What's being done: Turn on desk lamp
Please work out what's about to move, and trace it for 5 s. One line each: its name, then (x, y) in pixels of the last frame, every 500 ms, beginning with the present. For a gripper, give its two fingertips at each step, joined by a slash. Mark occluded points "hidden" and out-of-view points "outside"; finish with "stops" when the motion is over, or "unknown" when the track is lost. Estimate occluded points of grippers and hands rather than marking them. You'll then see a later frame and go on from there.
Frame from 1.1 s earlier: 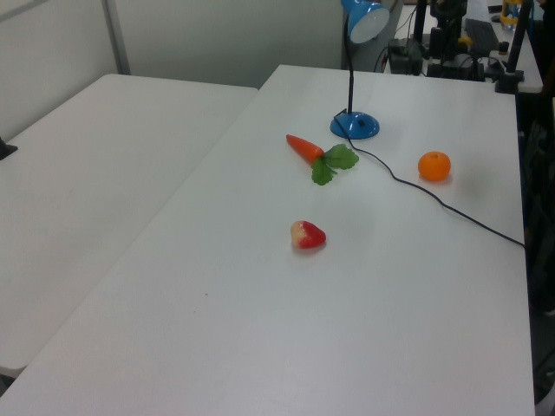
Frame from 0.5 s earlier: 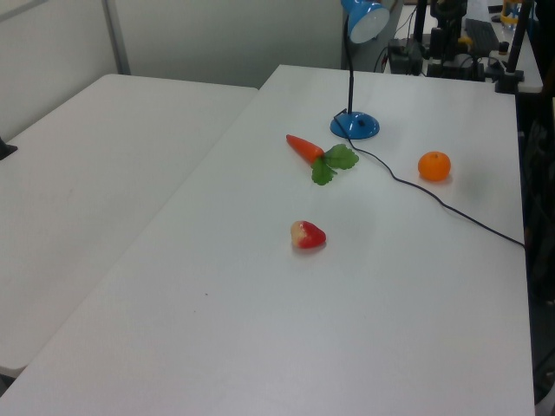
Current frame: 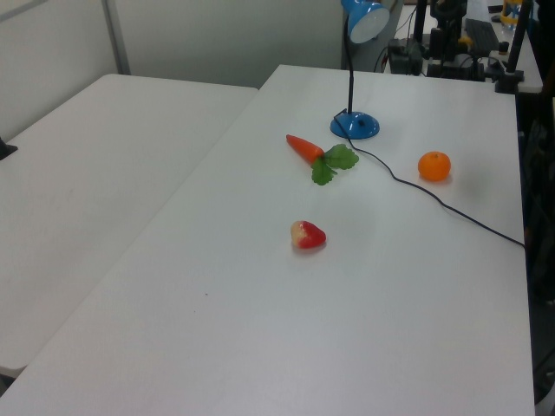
gripper: (450, 61)/(438, 74) (440, 68)/(434, 73) (414, 70)/(414, 70) (393, 82)/(392, 82) (374, 104)/(374, 104) (367, 109)/(367, 109) (360, 116)/(360, 116) stops

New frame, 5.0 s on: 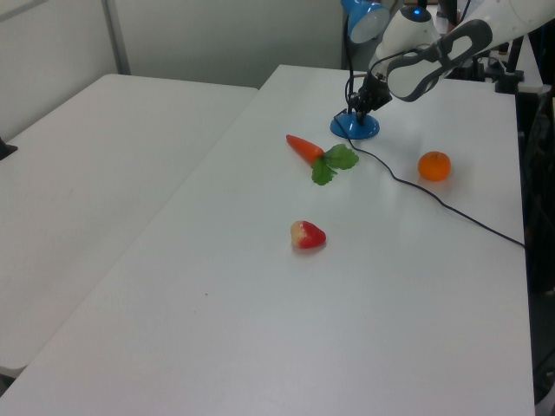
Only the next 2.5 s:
gripper: (359, 119)/(359, 119) (357, 119)/(357, 119) (357, 119)/(357, 119) (364, 118)/(363, 118) (384, 114)/(377, 117) (423, 81)/(409, 94)

